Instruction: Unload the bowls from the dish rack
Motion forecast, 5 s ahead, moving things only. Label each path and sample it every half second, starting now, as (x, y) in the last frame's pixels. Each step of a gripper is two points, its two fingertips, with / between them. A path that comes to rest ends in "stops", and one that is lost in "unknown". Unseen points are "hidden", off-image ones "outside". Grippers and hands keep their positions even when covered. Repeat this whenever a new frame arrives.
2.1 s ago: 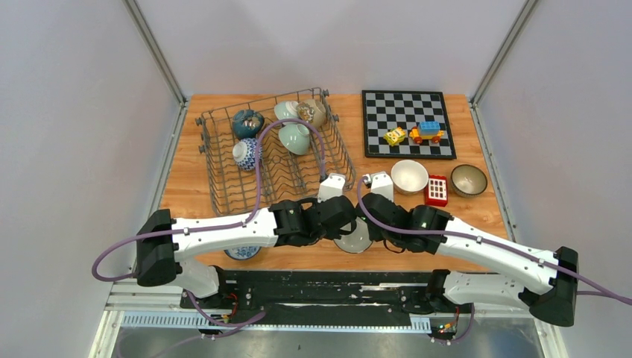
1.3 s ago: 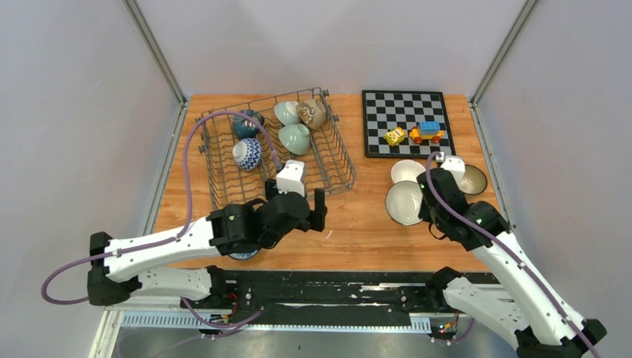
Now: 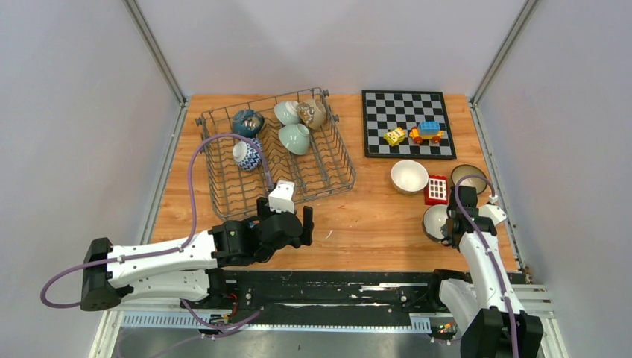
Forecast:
wire dish rack: (276, 154) (276, 154) (276, 154) (276, 154) (276, 154) (276, 154) (276, 154) (277, 155) (279, 156) (286, 160) (292, 162)
blue zigzag bowl with red patterned interior: (247, 153) (247, 153) hidden hidden hidden hidden (247, 153) (248, 154) (250, 154) (257, 157) (262, 160)
dark teal bowl: (248, 123) (248, 123) (248, 123) (248, 123) (248, 123) (248, 123) (248, 123) (249, 123) (251, 124) (259, 128) (264, 130)
pale green bowl: (294, 138) (294, 138) (294, 138) (294, 138) (294, 138) (294, 138) (294, 138) (295, 139) (298, 141) (305, 146) (310, 149)
pale blue-white bowl: (287, 113) (287, 113) (287, 113) (287, 113) (287, 113) (287, 113) (287, 113) (288, 113) (292, 114) (300, 119) (306, 121)
tan patterned bowl: (311, 113) (311, 113) (311, 113) (311, 113) (311, 113) (311, 113) (311, 113) (312, 113) (315, 115) (324, 120) (330, 124)
robot's left gripper: (283, 217)/(313, 223) (285, 219)/(315, 225) (288, 219)/(317, 228) (262, 170)/(295, 172) (265, 152)/(289, 142) (269, 149)/(287, 137) (258, 155)/(278, 143) (245, 180)/(267, 168) stops
robot's right gripper: (455, 239)/(455, 240) (447, 230)/(456, 243) (438, 187)/(458, 205) (349, 159)/(371, 156) (317, 153)/(336, 149) (334, 148)/(352, 145) (345, 160)/(363, 158) (352, 173)/(364, 172) (354, 177)/(357, 177) (361, 185)/(364, 185) (370, 194)/(373, 194)

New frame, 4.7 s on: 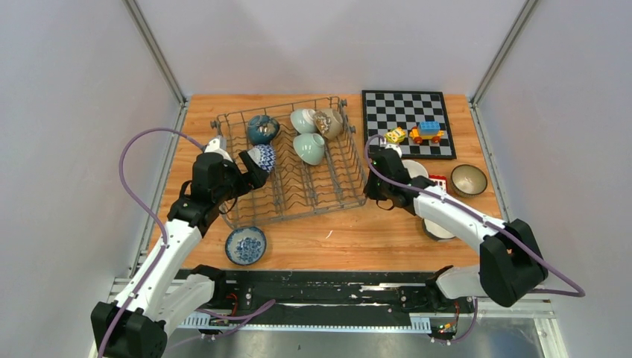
robot's left gripper: (245, 182)/(267, 173) (241, 184)/(264, 175) (238, 176)/(263, 167) (238, 170)/(259, 159) (239, 173)/(256, 162) stops
robot's right gripper: (367, 190)/(369, 190) (372, 197)/(379, 198) (346, 165)/(359, 163) (286, 143)/(299, 144) (274, 148)/(286, 150) (269, 151)/(281, 154) (270, 157)/(281, 159) (273, 160)/(279, 162) (270, 160)/(279, 162) (266, 158)/(273, 160) (269, 162)/(280, 166)

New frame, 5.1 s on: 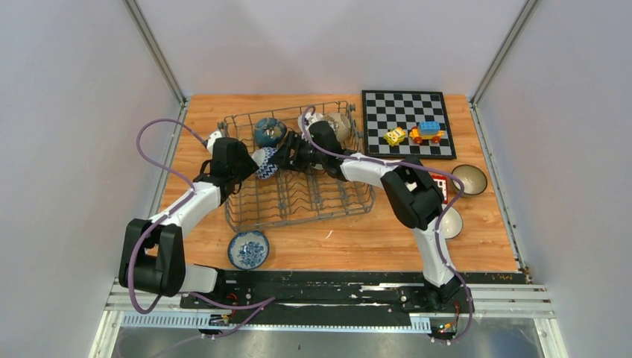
blue zigzag bowl with red patterned interior: (266, 162) (266, 162) (268, 162) (267, 163) (266, 162) (265, 161) (262, 159) (259, 158) (251, 158) (243, 159) (271, 152)
robot's left gripper: (241, 172)/(254, 163) (241, 174)/(254, 165) (240, 174)/(254, 165) (241, 176)/(254, 167) (243, 177)/(255, 168) (242, 176)/(254, 168) (243, 176)/(254, 168) (242, 177)/(253, 169) (227, 170)/(240, 160) (204, 158)/(222, 141) (205, 138)/(230, 117)
robot's right gripper: (268, 162)/(280, 167) (266, 157)/(278, 162) (272, 152)/(285, 156) (270, 151)/(282, 155) (271, 156)/(281, 159) (268, 157)/(276, 160) (264, 156)/(267, 158) (261, 157)/(261, 157) (250, 154)/(250, 154) (243, 158)/(243, 158) (272, 159)/(272, 159)

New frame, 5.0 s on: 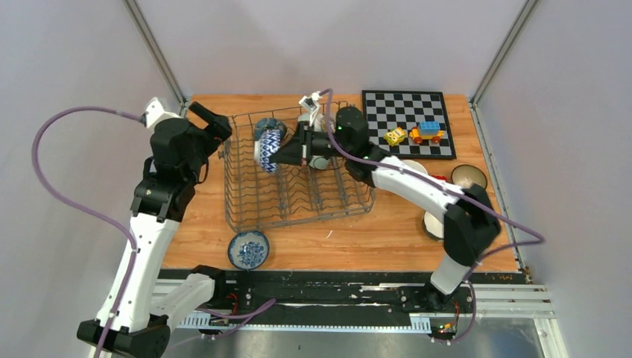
blue zigzag bowl with red patterned interior: (268, 150) (348, 177) (349, 212) (341, 234) (340, 248) (339, 254) (337, 256) (326, 241) (283, 215) (251, 221) (233, 214)
robot's left gripper: (202, 138)/(226, 117) (226, 142)/(257, 134) (266, 153)/(294, 158) (290, 168)/(317, 187) (306, 201)/(326, 226) (316, 221)/(328, 239) (322, 236)/(325, 241) (318, 235)/(319, 235) (260, 185)/(260, 185) (236, 228)/(237, 228) (229, 236)/(229, 236)
robot's right gripper: (269, 158)/(269, 158) (349, 195)/(349, 195) (353, 228)/(353, 228) (352, 257)/(352, 257) (354, 265)/(354, 265) (353, 266)/(353, 266) (351, 267)/(351, 267) (352, 281)/(336, 258) (342, 253)/(353, 219) (329, 235)/(350, 212) (309, 247)/(326, 230)

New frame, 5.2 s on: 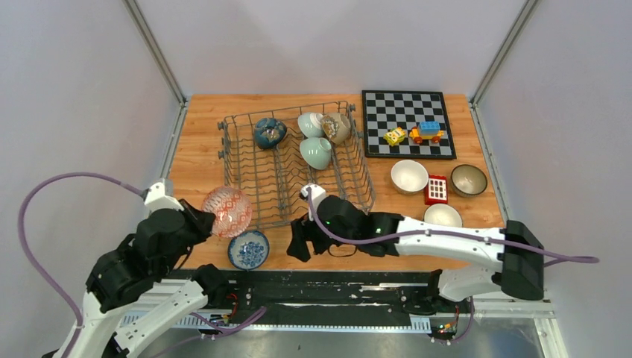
blue zigzag bowl with red patterned interior: (226, 211) (219, 200) (220, 200) (222, 201) (224, 203) (225, 203) (225, 199) (223, 179) (198, 160) (191, 165) (195, 170)
blue floral bowl: (248, 249) (248, 249) (248, 249) (248, 249) (247, 250) (248, 256) (269, 260) (310, 262) (340, 264) (349, 263) (351, 260)
robot's left gripper: (213, 214)/(213, 214) (203, 199)/(203, 199) (204, 200)/(205, 200) (209, 202)/(209, 202) (210, 204)/(210, 204) (211, 204)/(211, 204) (210, 202)/(210, 202) (207, 184)/(207, 183) (181, 167)/(182, 167) (181, 186)/(181, 186) (188, 188)/(188, 188)
robot's right gripper: (288, 251)/(304, 238) (270, 255)/(288, 251) (264, 250)/(279, 250) (257, 247)/(268, 247) (262, 249)/(268, 249) (264, 253)/(264, 253) (283, 256)/(283, 256) (327, 247)/(327, 247) (356, 248)/(356, 248) (362, 247)/(362, 247) (364, 243)/(364, 243)

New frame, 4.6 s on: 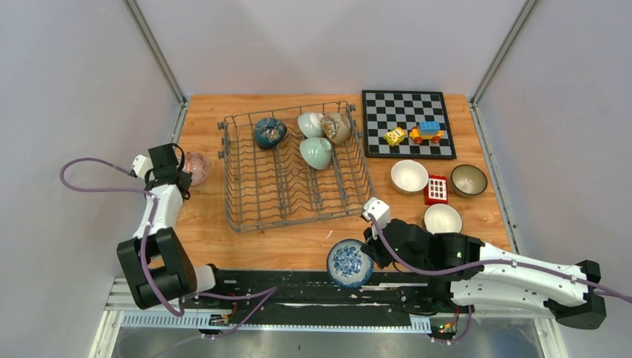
blue floral bowl: (351, 263) (352, 258) (352, 256) (353, 254) (345, 234) (337, 213) (332, 197) (331, 197) (330, 197) (316, 189) (260, 167)
robot's left gripper: (183, 185)/(183, 184) (188, 187)/(188, 187) (189, 186)/(189, 185) (186, 188)/(190, 180) (180, 171)/(194, 147) (259, 166)/(287, 163) (295, 189)/(320, 195) (301, 198)/(315, 202) (307, 197)/(313, 199) (305, 194)/(305, 194) (230, 161)/(230, 160)
robot's right gripper: (362, 246)/(362, 246) (364, 242)/(364, 242) (365, 240)/(365, 240) (367, 238)/(367, 238) (366, 234)/(366, 234) (356, 195)/(356, 195) (351, 191)/(351, 191) (347, 193)/(347, 193) (347, 194)/(347, 194) (336, 195)/(353, 192) (350, 200)/(376, 189)

